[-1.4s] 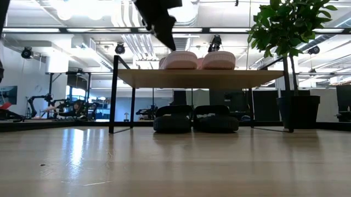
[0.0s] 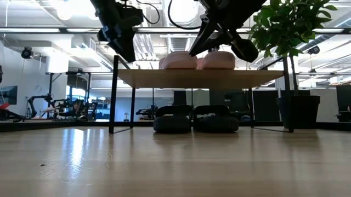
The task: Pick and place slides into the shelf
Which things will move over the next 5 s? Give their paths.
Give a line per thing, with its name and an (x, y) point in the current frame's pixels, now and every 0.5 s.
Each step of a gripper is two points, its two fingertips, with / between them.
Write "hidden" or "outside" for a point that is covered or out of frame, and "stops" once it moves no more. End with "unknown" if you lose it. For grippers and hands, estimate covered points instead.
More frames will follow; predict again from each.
left gripper: (134, 61)/(130, 62) (138, 64)/(133, 65) (144, 72)/(139, 73) (154, 76)/(149, 77) (159, 76)/(154, 77) (146, 27)/(141, 28) outside outside outside (101, 8)/(106, 19) (89, 17)/(92, 27)
right gripper: (189, 54)/(192, 56) (184, 53)/(187, 56) (188, 36)/(191, 40) (211, 31)/(213, 34) (228, 32)/(231, 35) (262, 16)/(266, 18) outside outside outside (271, 0)/(273, 4) (283, 6)/(284, 11)

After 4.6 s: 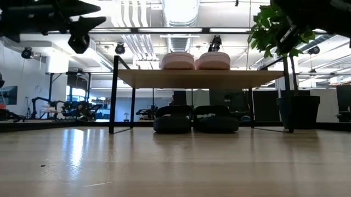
left gripper: (101, 8)/(106, 19) (87, 17)/(91, 26) (84, 21)/(88, 30) (91, 30)/(94, 40) (93, 35)/(96, 44) (95, 42)/(98, 51) (98, 48)/(100, 57) stops
right gripper: (271, 0)/(273, 4) (285, 6)/(286, 11) (291, 9)/(292, 14) (290, 19)/(290, 23) (288, 30)/(289, 33) (288, 33)/(289, 36) (288, 36)/(288, 39) stops

